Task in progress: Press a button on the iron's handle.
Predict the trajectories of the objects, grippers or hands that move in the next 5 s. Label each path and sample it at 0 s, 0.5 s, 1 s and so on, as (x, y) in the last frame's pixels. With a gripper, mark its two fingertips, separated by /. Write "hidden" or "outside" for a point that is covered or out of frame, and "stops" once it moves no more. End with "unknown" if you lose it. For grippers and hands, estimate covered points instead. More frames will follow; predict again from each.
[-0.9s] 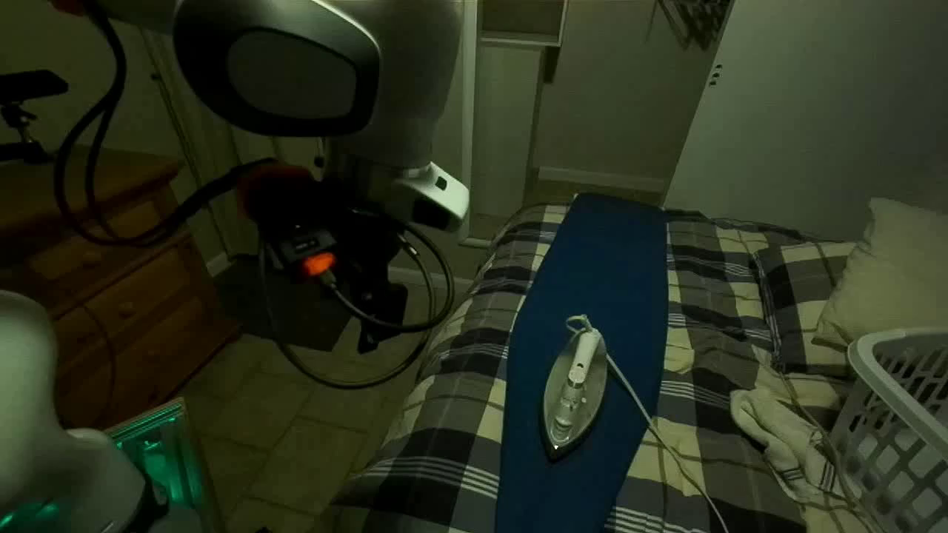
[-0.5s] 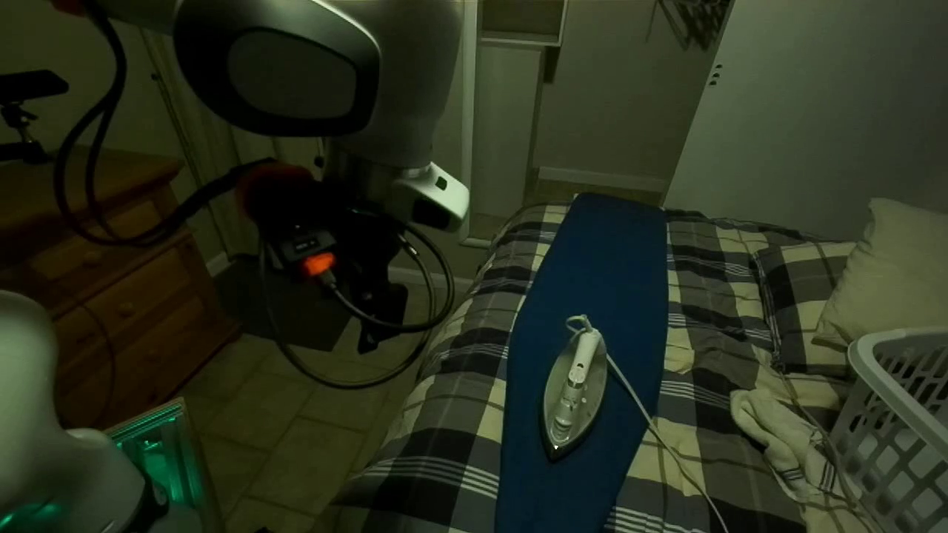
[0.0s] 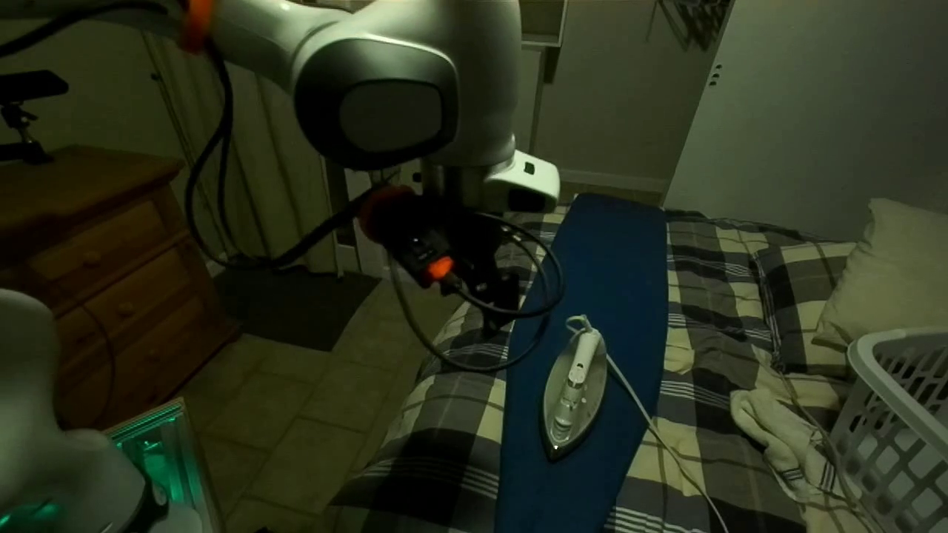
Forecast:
gripper: (491, 336)/(452, 297) (576, 325)/(535, 295) (587, 330)/(546, 300) (610, 355)/(583, 331) (612, 360)/(604, 353) (593, 366)/(590, 364) (579, 364)/(576, 362) (586, 374)/(584, 371) stops

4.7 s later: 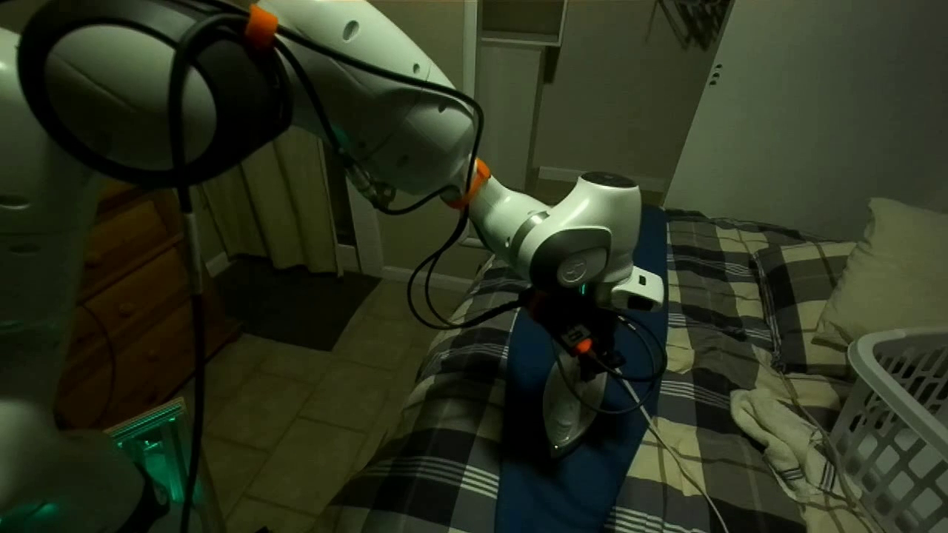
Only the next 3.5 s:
gripper: (590, 380)/(588, 377) (587, 380)/(584, 378) (585, 383)/(583, 380) (585, 384)/(583, 381) (592, 386)/(589, 383) (601, 386)/(597, 383) (617, 373)/(593, 353) (617, 348)/(577, 316)

